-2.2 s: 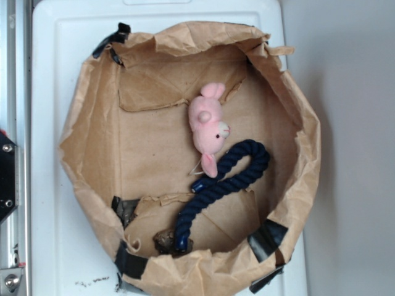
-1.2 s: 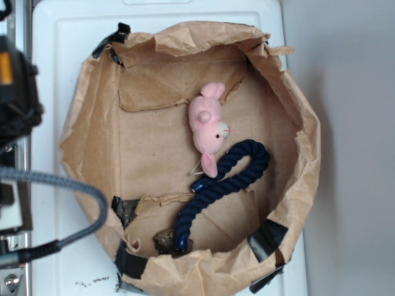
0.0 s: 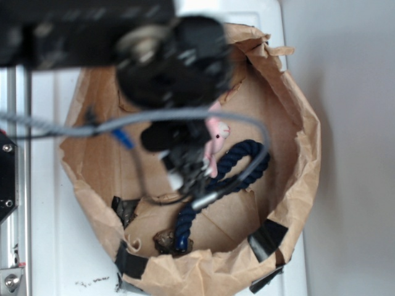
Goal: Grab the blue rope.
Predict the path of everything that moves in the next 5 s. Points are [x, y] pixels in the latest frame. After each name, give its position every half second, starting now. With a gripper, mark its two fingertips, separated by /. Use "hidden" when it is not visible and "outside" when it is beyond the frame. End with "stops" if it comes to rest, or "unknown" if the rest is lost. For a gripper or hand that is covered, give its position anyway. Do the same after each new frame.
black robot gripper: [160, 116]/[194, 107] [140, 132]/[173, 116] [141, 137]/[174, 122] [168, 168]/[203, 161] [194, 187]/[229, 181] [191, 206]/[223, 198] [176, 212]/[207, 201] [166, 211]/[197, 200] [187, 195]/[220, 186] [205, 183]/[239, 175] [176, 198]/[209, 188]

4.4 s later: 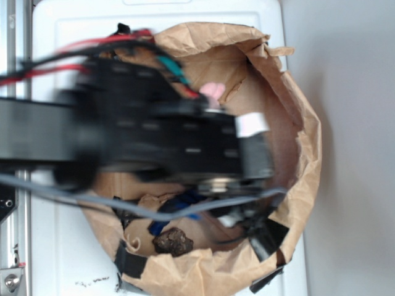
black robot gripper: [210, 179]/[245, 172] [182, 195]/[215, 185] [153, 210]/[185, 198] [130, 223]/[161, 209] [134, 223]/[164, 209] [137, 223]/[168, 210] [144, 219]/[175, 205] [158, 207]/[189, 194] [174, 207]/[204, 194] [188, 203]/[214, 191] [195, 200]/[213, 192]

